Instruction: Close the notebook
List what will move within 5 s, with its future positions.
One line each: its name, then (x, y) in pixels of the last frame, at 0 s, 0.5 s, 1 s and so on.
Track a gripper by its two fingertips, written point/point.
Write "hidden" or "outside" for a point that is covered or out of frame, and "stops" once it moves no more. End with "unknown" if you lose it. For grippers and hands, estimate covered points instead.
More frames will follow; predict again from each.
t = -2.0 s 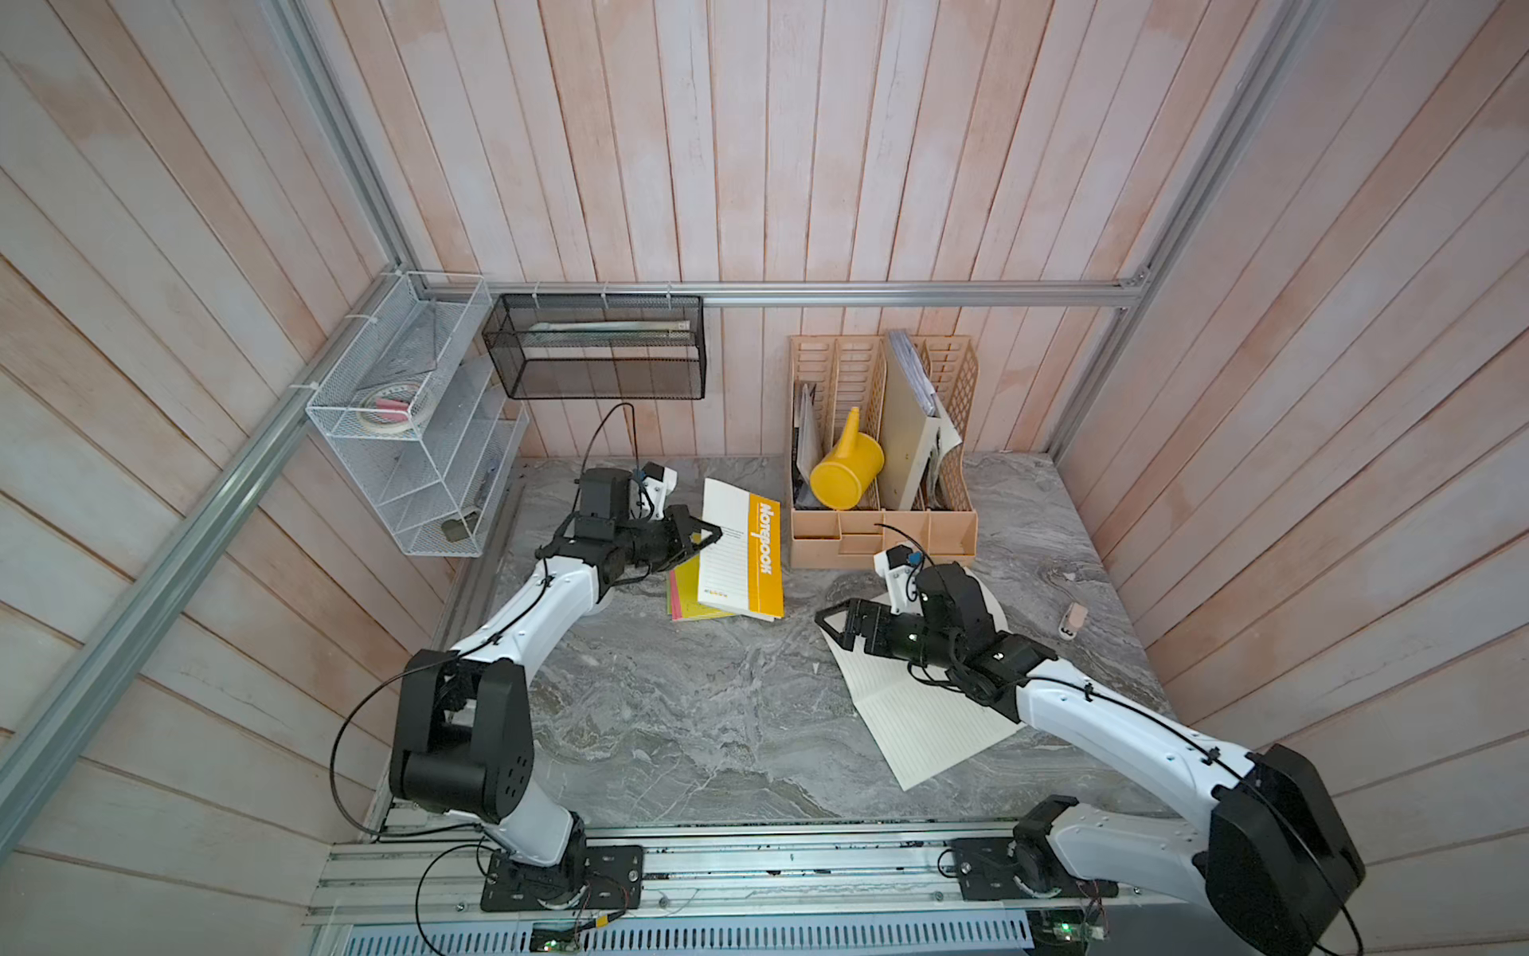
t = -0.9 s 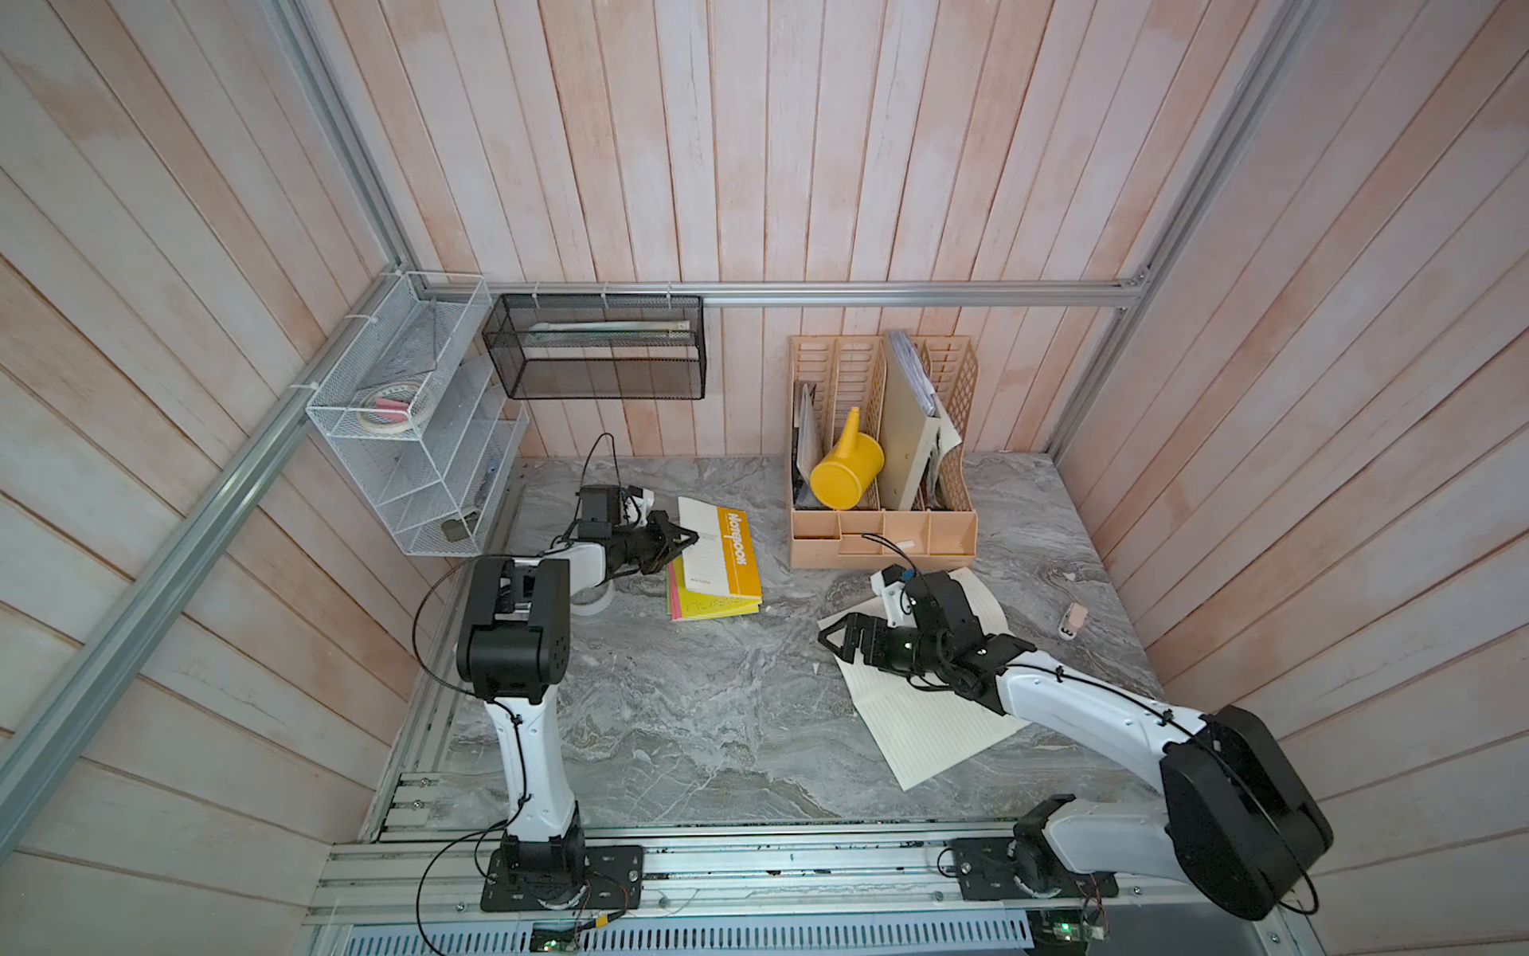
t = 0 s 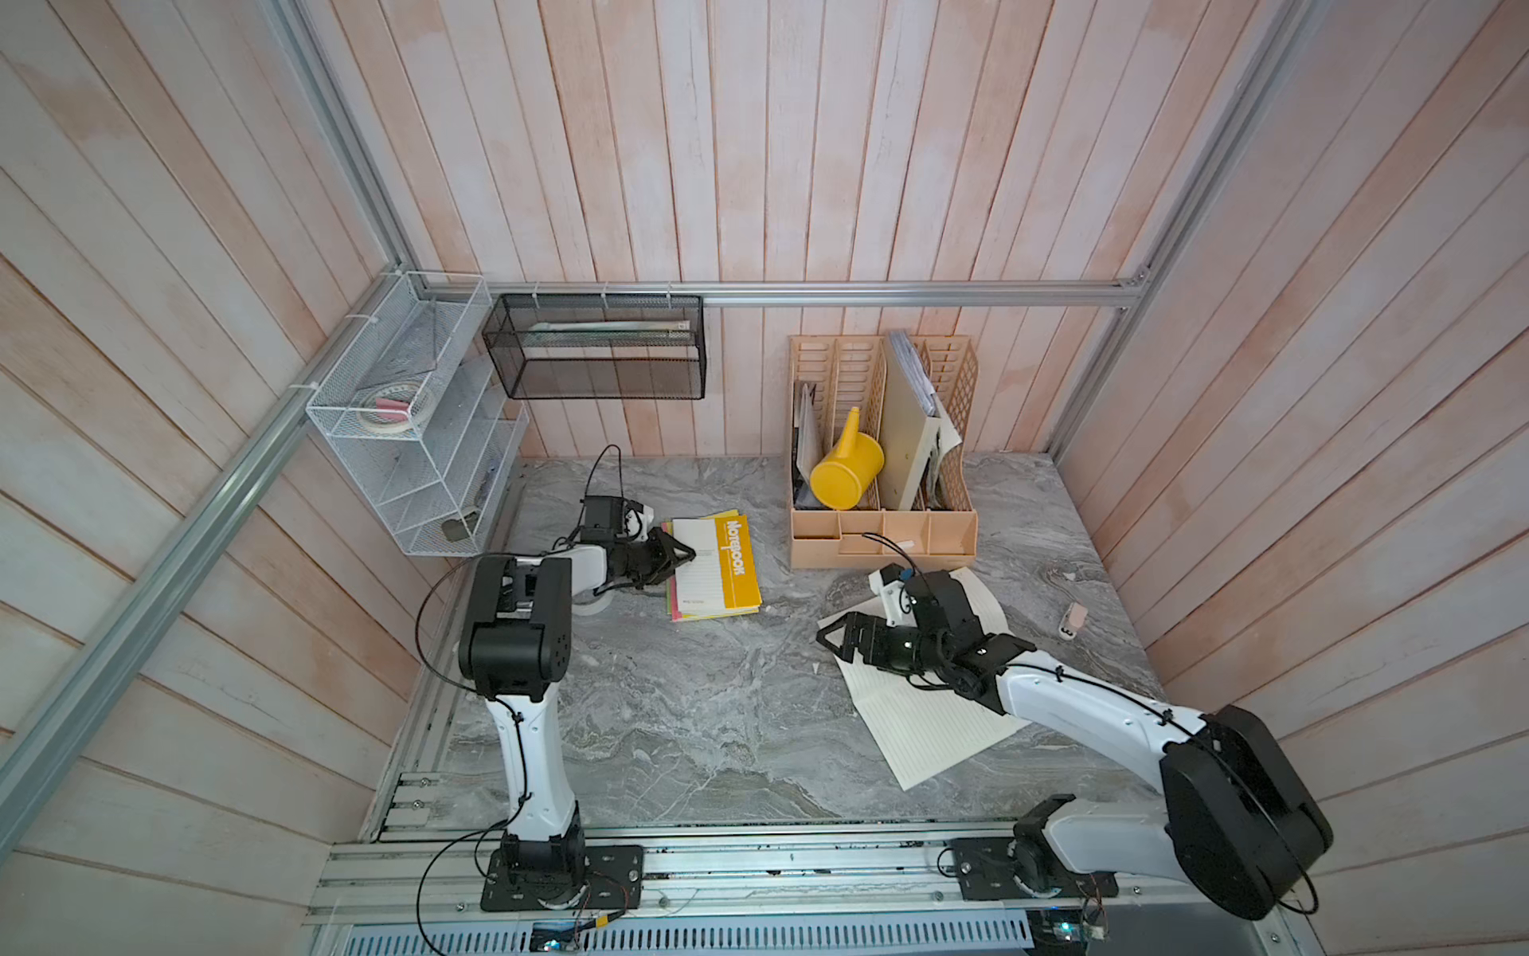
white and yellow notebook: (929, 676) (929, 676) (929, 676) (929, 676) (937, 676) (937, 676) (937, 676) (922, 679) (855, 689) (791, 685) (751, 684)
robot's left gripper: (687, 561)/(694, 553) (660, 560)/(675, 549) (689, 563)/(703, 552) (767, 615)/(780, 605) (795, 640)/(810, 630) (815, 634)/(831, 625) (839, 628)/(841, 627) (836, 625)/(836, 625) (779, 638)/(780, 638) (715, 654)/(715, 654) (681, 662)/(681, 662)
robot's right gripper: (818, 636)/(857, 648) (818, 634)/(856, 646) (827, 639)/(866, 652) (868, 656)/(908, 681) (889, 673)/(927, 703) (888, 673)/(927, 703) (888, 673)/(926, 703) (890, 656)/(931, 684) (870, 653)/(913, 674) (835, 673)/(876, 690) (805, 682)/(846, 696)

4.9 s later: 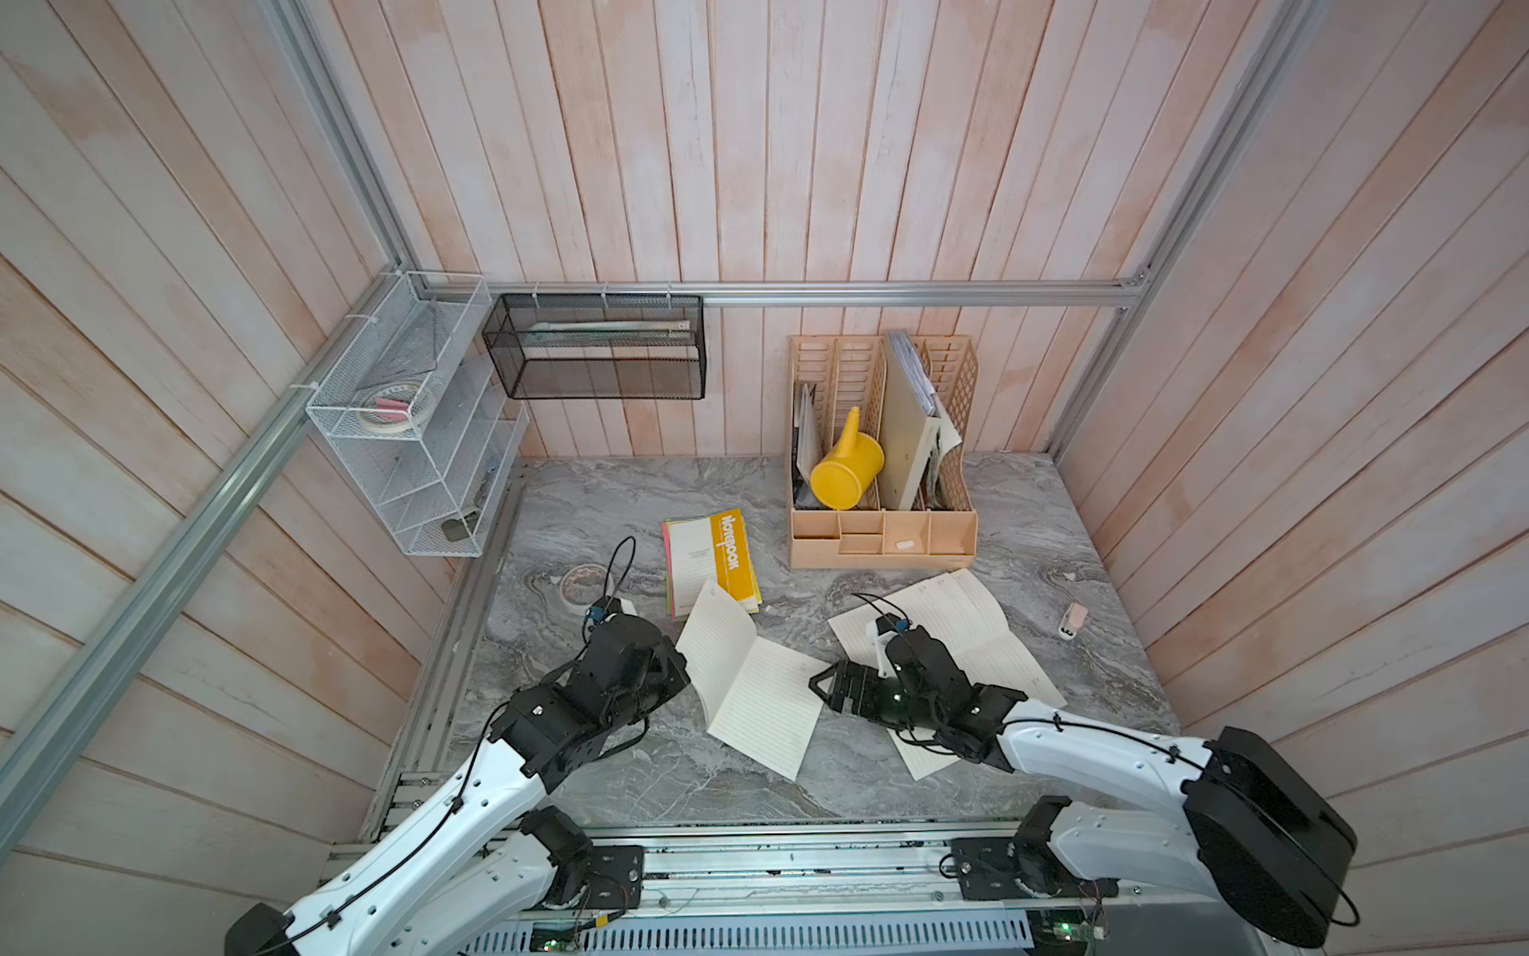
white and yellow notebook: (750, 684) (754, 684) (755, 681) (755, 678) (755, 675) (757, 674) (767, 687) (780, 701) stops
robot's left gripper: (682, 661)/(683, 661) (685, 668)/(685, 668) (712, 658)/(720, 653) (752, 649)/(766, 642) (688, 567)/(700, 560) (697, 619)/(707, 612) (744, 646)/(753, 639) (755, 675)/(764, 668) (764, 691)/(774, 684) (763, 691)/(774, 684) (754, 672)/(768, 664)
robot's right gripper: (810, 683)/(852, 698) (772, 679)/(812, 691) (768, 684)/(807, 696) (768, 684)/(806, 696) (772, 688)/(810, 700) (772, 688)/(810, 700) (772, 689)/(812, 700) (773, 652)/(815, 657) (775, 651)/(818, 656) (774, 694)/(813, 704) (769, 702)/(808, 713)

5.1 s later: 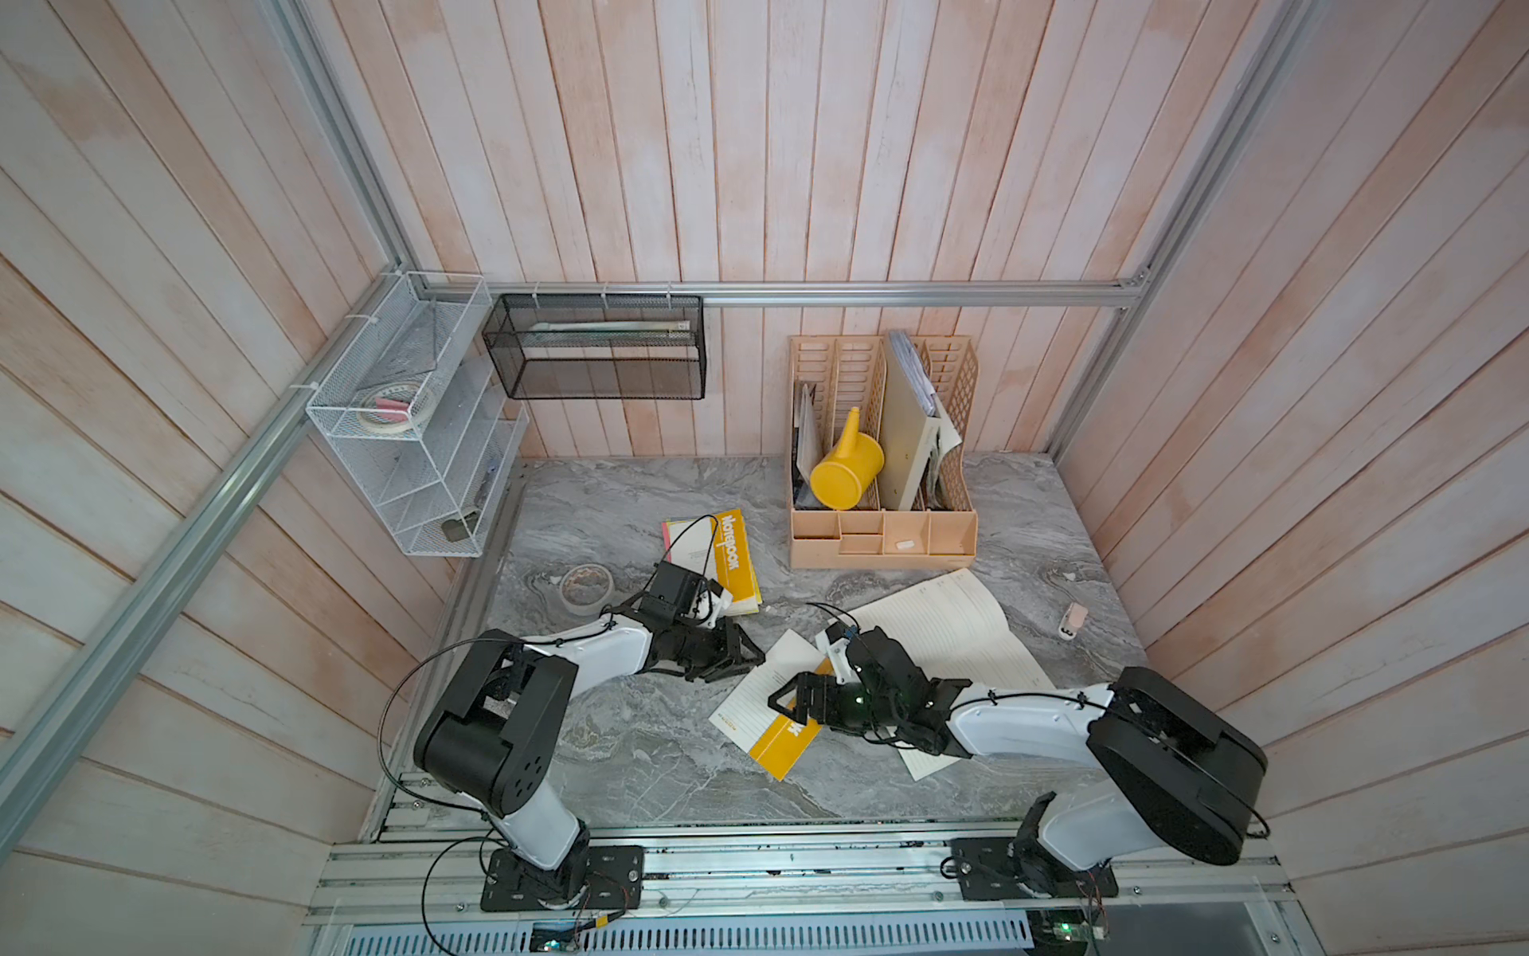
white and yellow notebook: (776, 703) (772, 703) (768, 703) (764, 703) (764, 703) (763, 694) (753, 625) (734, 561) (722, 530) (721, 542) (719, 555)
robot's left gripper: (750, 667)/(764, 659) (740, 671)/(754, 665) (749, 670)/(761, 666) (754, 682)/(763, 677) (743, 681)/(748, 678) (744, 673)/(745, 673) (733, 597)/(734, 597) (702, 531)/(703, 530) (695, 505)/(695, 505) (692, 529)/(693, 528) (690, 548)/(690, 547)
robot's right gripper: (769, 702)/(808, 713) (770, 703)/(808, 713) (767, 703)/(805, 713) (760, 700)/(794, 709) (760, 701)/(795, 709) (763, 702)/(801, 709) (782, 661)/(823, 665) (809, 649)/(850, 657) stops

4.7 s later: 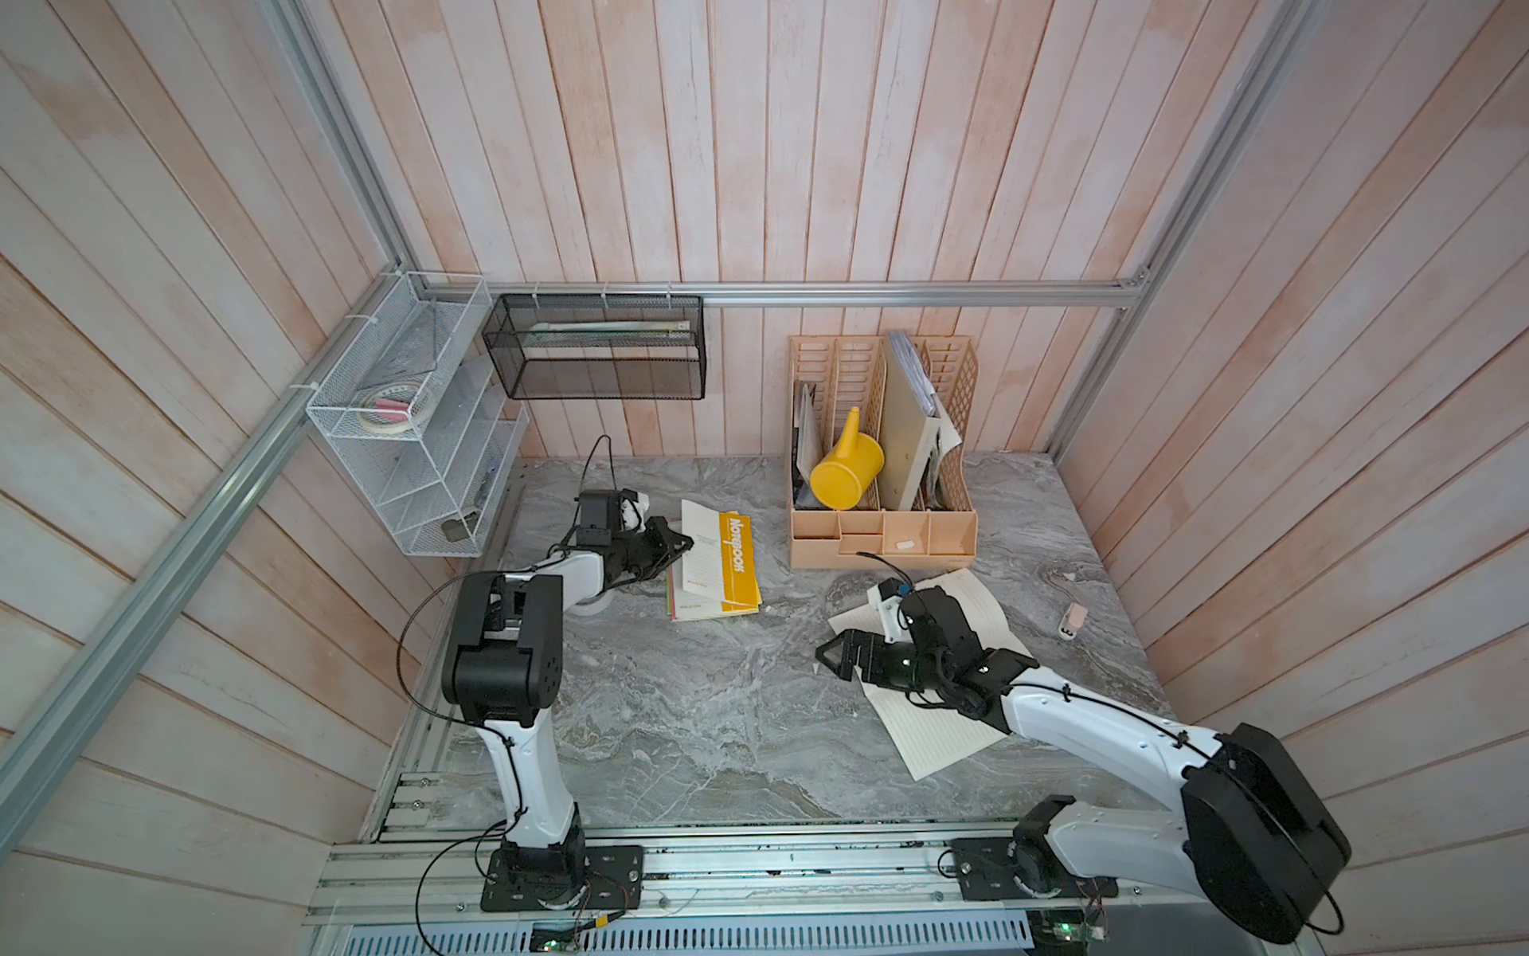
robot's left gripper: (692, 542)/(692, 542) (688, 552)/(688, 551) (683, 560)/(685, 557) (676, 562)/(682, 554) (651, 561)/(663, 551) (658, 548)/(670, 537) (769, 608)/(782, 598) (809, 641)/(823, 631) (821, 636)/(834, 625) stops
robot's right gripper: (817, 653)/(858, 663) (817, 653)/(858, 663) (816, 654)/(857, 664) (815, 656)/(855, 666) (815, 654)/(854, 664) (824, 652)/(863, 662) (884, 650)/(923, 674) (894, 671)/(935, 698) stops

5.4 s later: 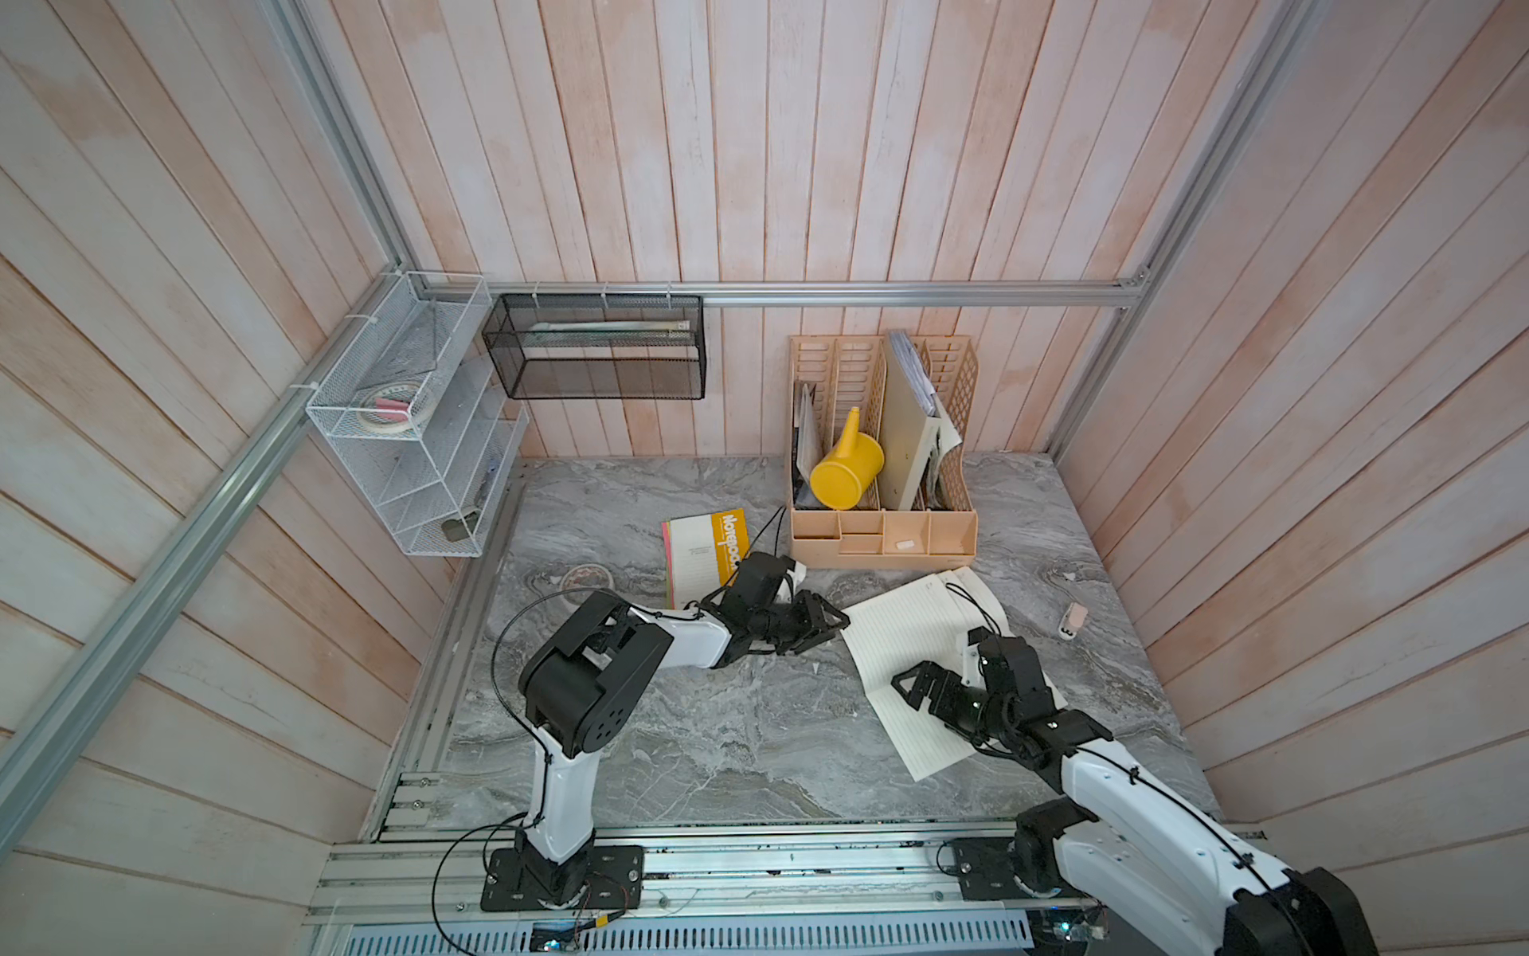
white and yellow notebook: (941, 672) (938, 672) (909, 675) (827, 667) (777, 675) (780, 682) (789, 689) (795, 695) (801, 699) stops
robot's left gripper: (836, 632)/(850, 622) (849, 622)/(849, 622) (827, 618)/(827, 618) (752, 631)/(752, 631) (709, 651)/(709, 650) (708, 652)/(711, 651) (744, 657)/(760, 651) (766, 664)/(781, 659) (774, 669)/(789, 664) (781, 673)/(794, 668) (789, 676)/(802, 670)
robot's right gripper: (894, 680)/(935, 707) (894, 681)/(935, 707) (894, 667)/(936, 691) (859, 679)/(900, 699) (830, 683)/(870, 701) (808, 681)/(846, 698) (804, 679)/(841, 695) (808, 684)/(847, 699) (826, 669)/(866, 684) (831, 652)/(873, 665) (831, 640)/(872, 653)

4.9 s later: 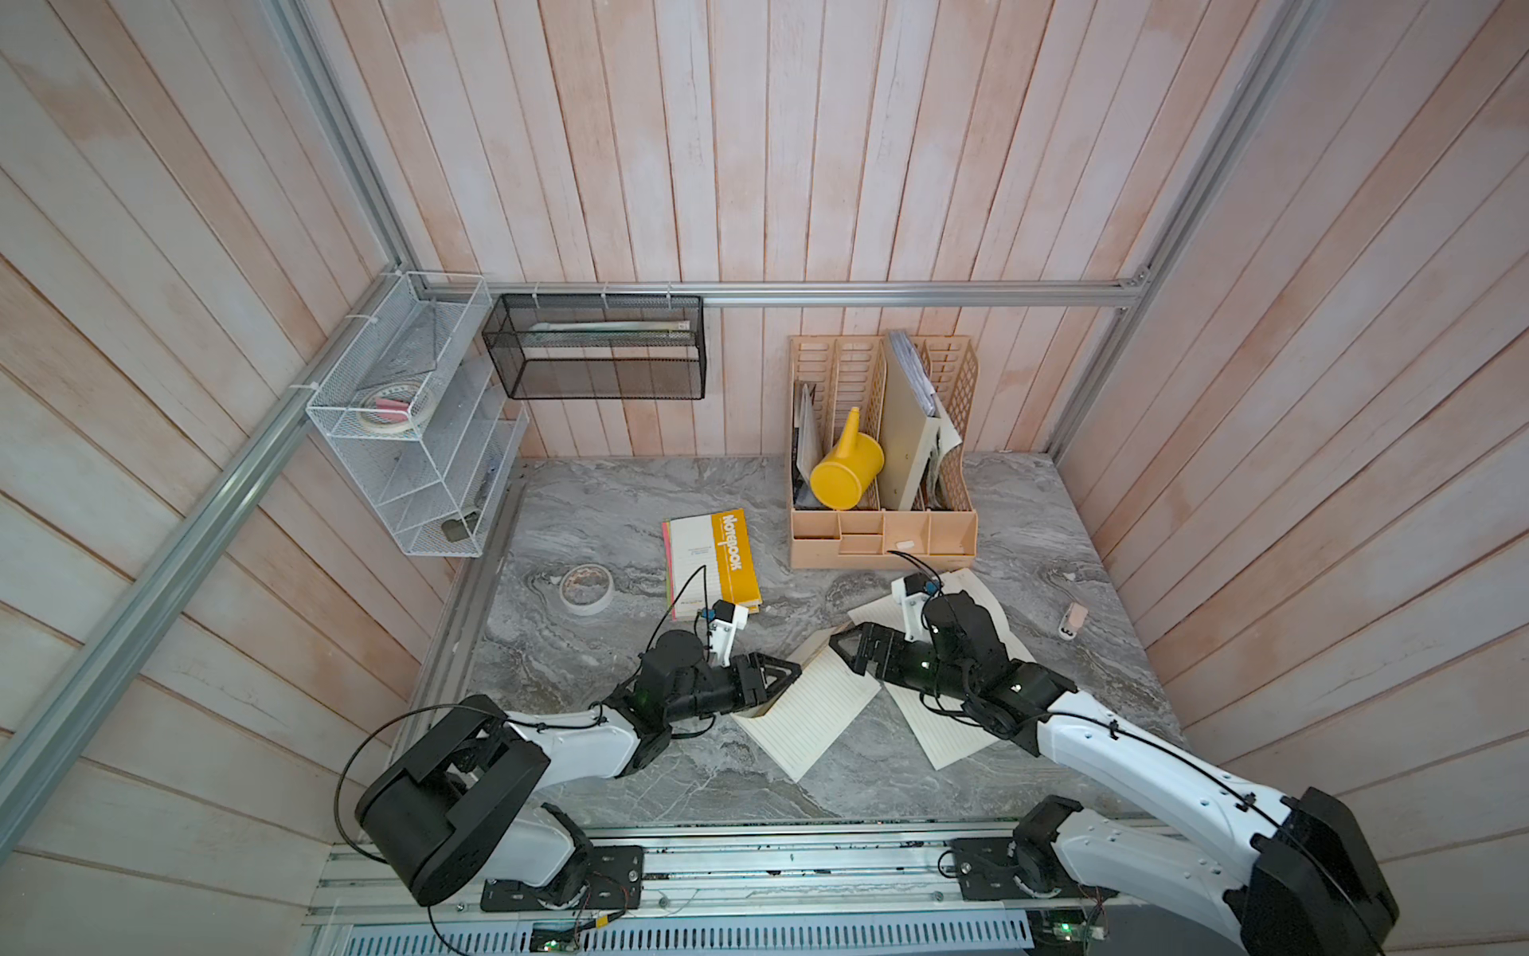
white and yellow notebook: (807, 703) (808, 703) (809, 703) (807, 704) (804, 705) (800, 705) (800, 705) (802, 708) (796, 701) (779, 645) (731, 566)
robot's left gripper: (787, 676)/(800, 670) (800, 685)/(814, 678) (792, 698)/(808, 689) (788, 701)/(805, 690) (780, 697)/(799, 686) (755, 665)/(774, 657) (770, 669)/(785, 662) (781, 680)/(789, 674) (784, 676)/(784, 676) (758, 614)/(758, 614) (707, 543)/(707, 543)
robot's right gripper: (831, 640)/(872, 653) (832, 638)/(872, 651) (826, 631)/(864, 645) (810, 672)/(846, 687) (810, 686)/(844, 704) (810, 686)/(845, 705) (810, 687)/(844, 705) (808, 687)/(843, 705) (806, 686)/(842, 703) (803, 657)/(841, 667) (824, 642)/(863, 653)

